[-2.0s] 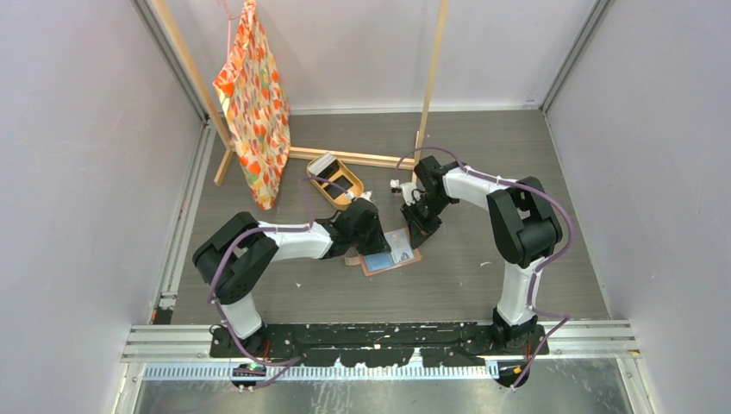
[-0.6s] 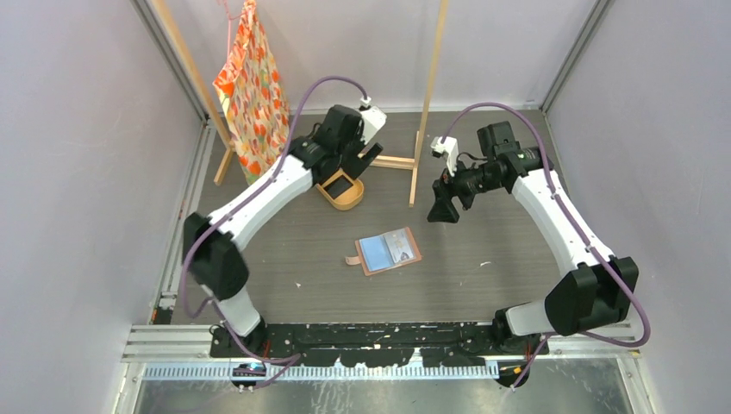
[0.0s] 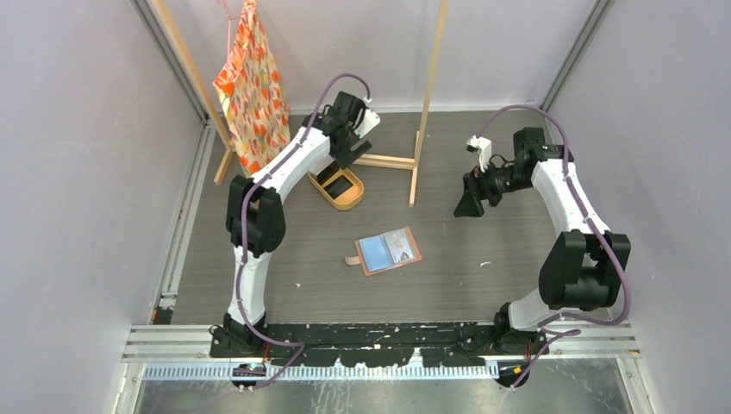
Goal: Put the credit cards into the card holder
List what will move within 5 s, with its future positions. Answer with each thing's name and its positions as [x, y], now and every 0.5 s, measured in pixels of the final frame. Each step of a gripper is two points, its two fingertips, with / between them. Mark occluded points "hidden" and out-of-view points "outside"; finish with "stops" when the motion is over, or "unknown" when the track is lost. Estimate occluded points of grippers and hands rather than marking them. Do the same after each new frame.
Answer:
robot's left gripper: [324, 138]/[344, 162] [321, 154]/[338, 176] [321, 153]/[333, 167] [321, 153]/[333, 167] [321, 155]/[334, 169] [321, 156]/[330, 167] [323, 159]/[330, 167] [324, 161]/[328, 164] [323, 158]/[328, 163] [318, 154]/[331, 169] [317, 156]/[329, 170]
robot's right gripper: [454, 214]/[466, 200] [453, 221]/[462, 210] stops

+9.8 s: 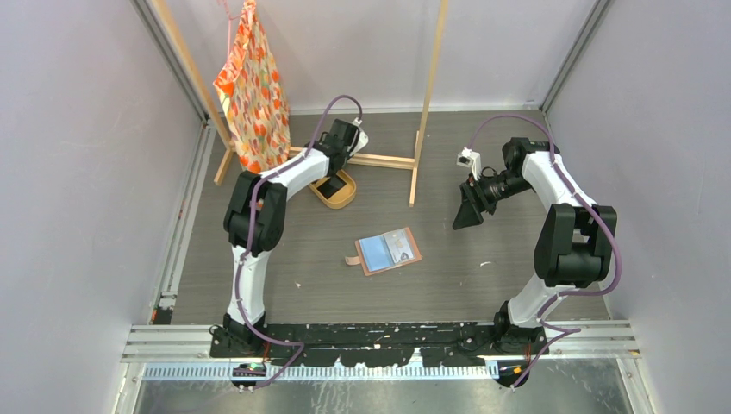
black credit card: hidden hidden hidden hidden hidden hidden [391, 207] [404, 205] [406, 206] [409, 223] [406, 237]
robot's left gripper: [315, 158]/[322, 166] [316, 157]/[321, 163] [320, 158]/[321, 160] [322, 159]/[323, 159] [328, 150]/[329, 150] [362, 188]/[362, 189] [387, 200]/[387, 200] [398, 198]/[398, 198] [399, 199]/[400, 200] [360, 200]/[373, 201] [357, 244]/[371, 240]
robot's right gripper: [454, 226]/[460, 216] [454, 227]/[460, 217] [454, 227]/[460, 218] [454, 227]/[460, 217] [454, 227]/[460, 218] [442, 224]/[446, 212] [414, 222]/[416, 215] [408, 210]/[410, 207] [408, 205]/[408, 205] [417, 215]/[417, 215] [405, 243]/[405, 243]

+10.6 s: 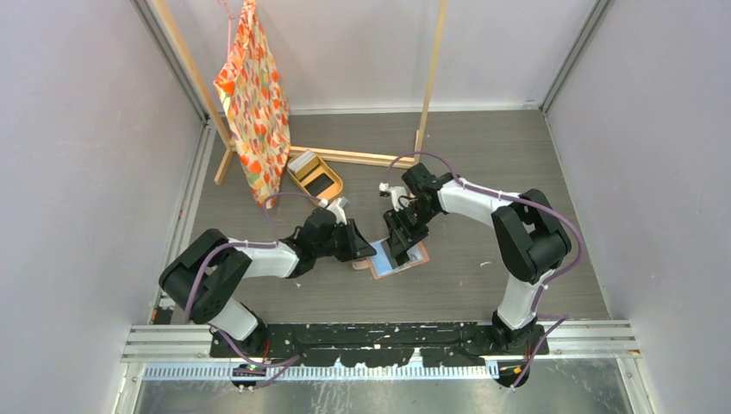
black credit card: [395, 253] [392, 256] [390, 258] [389, 258] [389, 258] [384, 263] stops
robot's left gripper: [373, 252]/[376, 252] [377, 252]/[380, 251] [373, 251]/[375, 250] [372, 251]/[374, 250] [373, 254]/[375, 253] [374, 255]/[377, 254] [377, 257]/[379, 257] [376, 258]/[377, 257] [368, 250]/[372, 249] [346, 260]/[360, 256] [344, 254]/[364, 250]
robot's right gripper: [393, 255]/[402, 250] [392, 260]/[402, 252] [388, 265]/[398, 255] [390, 266]/[400, 255] [392, 268]/[400, 258] [385, 271]/[393, 262] [381, 267]/[391, 259] [383, 265]/[393, 258] [380, 265]/[388, 260] [375, 264]/[384, 260] [384, 256]/[389, 249]

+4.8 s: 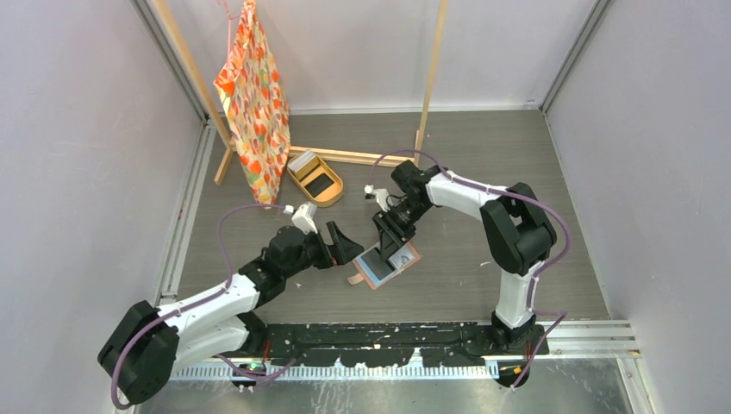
robot's left gripper: [340, 252]/[362, 248] [356, 259]/[366, 255] [363, 268]/[368, 265] [362, 270]/[369, 266] [363, 266]/[370, 262] [362, 263]/[369, 259] [366, 265]/[372, 260] [368, 264]/[374, 260] [370, 261]/[373, 258] [373, 253]/[374, 252] [375, 247]/[382, 245]
robot's right gripper: [382, 260]/[389, 254] [395, 241]/[397, 237] [388, 260]/[388, 260] [387, 260]/[387, 260] [386, 261]/[386, 261] [386, 261]/[386, 260] [386, 261]/[386, 260] [386, 261]/[386, 260] [386, 260]/[386, 260] [398, 240]/[399, 239] [406, 240]/[407, 239]

